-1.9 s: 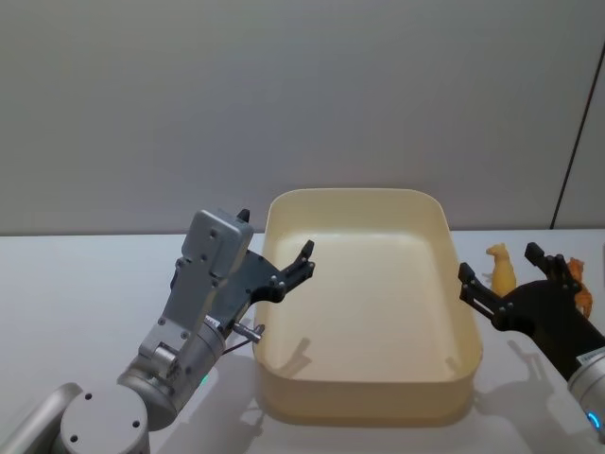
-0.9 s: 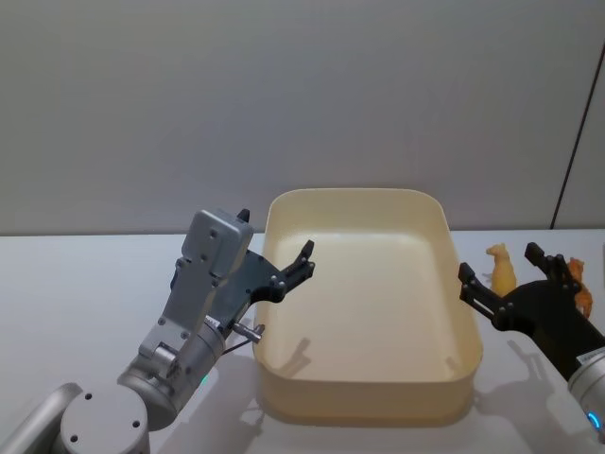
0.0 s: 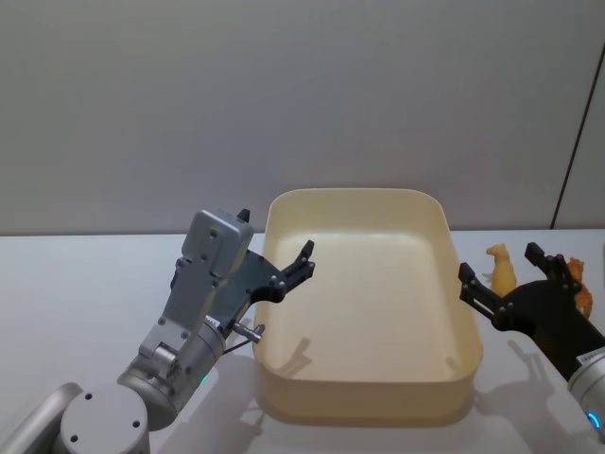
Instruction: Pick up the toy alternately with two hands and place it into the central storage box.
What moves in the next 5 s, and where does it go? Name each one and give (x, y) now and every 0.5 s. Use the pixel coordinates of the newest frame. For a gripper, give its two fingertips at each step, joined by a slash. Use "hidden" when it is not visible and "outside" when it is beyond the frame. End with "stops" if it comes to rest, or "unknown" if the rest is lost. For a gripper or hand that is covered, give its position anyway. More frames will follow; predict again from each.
orange striped toy tiger: (576, 292) (576, 292) (576, 292) (576, 292) (575, 292) (571, 291) (570, 286) (572, 263) (546, 241) (458, 253) (360, 290)
right gripper: (464, 268)/(532, 247) (488, 272)/(556, 253) (542, 287)/(587, 269) (571, 297)/(603, 281) (564, 299)/(601, 287) (559, 298)/(591, 290) (556, 294)/(584, 289) (561, 275)/(588, 268) (536, 256)/(563, 248) (454, 240)/(482, 231) (373, 234)/(411, 217)

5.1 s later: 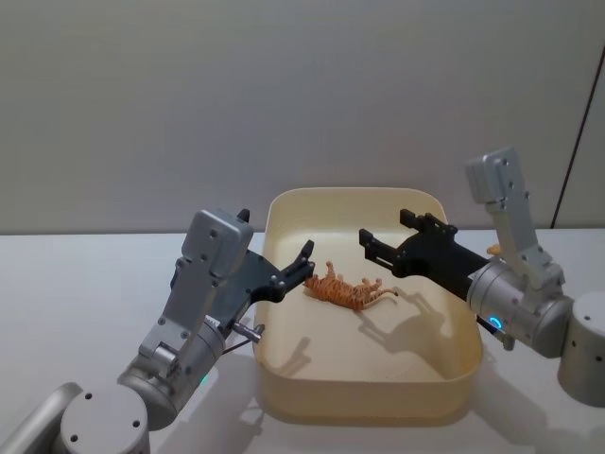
orange striped toy tiger: (347, 290) (347, 290) (347, 290) (347, 290) (347, 290) (347, 290) (347, 290) (347, 290) (347, 290) (347, 290) (347, 278)
yellow toy animal: (503, 281) (503, 281) (503, 281) (503, 281) (503, 281) (502, 280) (500, 277) (540, 280) (533, 251) (449, 228) (389, 288)
right gripper: (363, 235)/(405, 215) (425, 239)/(477, 220) (478, 259)/(537, 240) (501, 275)/(561, 259) (487, 282)/(546, 268) (475, 286)/(526, 274) (485, 287)/(516, 280) (527, 291)/(557, 286) (519, 261)/(547, 253) (437, 239)/(463, 231) (373, 235)/(404, 222)

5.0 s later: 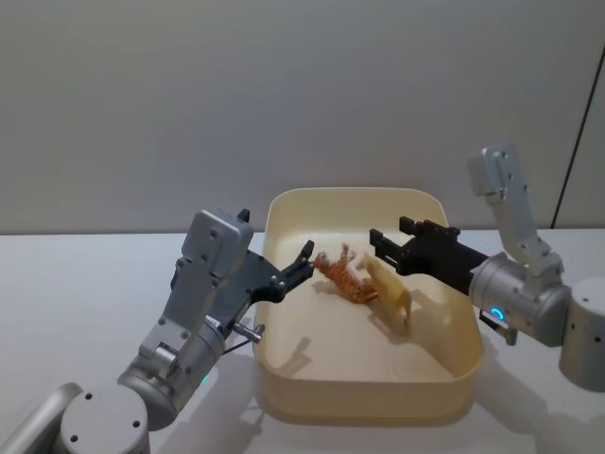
yellow toy animal: (389, 288) (379, 325) stops
black toy animal: (186, 279) (186, 279) (186, 279) hidden hidden (186, 279) (186, 279) (186, 279) (188, 278) (198, 276) (223, 243)
left gripper: (245, 212)/(310, 243) (245, 212)/(310, 243) (250, 211)/(315, 243) (225, 221)/(293, 248) (191, 234)/(261, 255) (151, 253)/(220, 266) (141, 272)/(209, 280) (159, 275)/(218, 279) (174, 276)/(214, 277) (184, 277)/(212, 281) (209, 244)/(236, 249)
right gripper: (373, 235)/(404, 222) (380, 237)/(430, 218) (435, 235)/(489, 218) (445, 234)/(499, 217) (452, 234)/(507, 217) stops

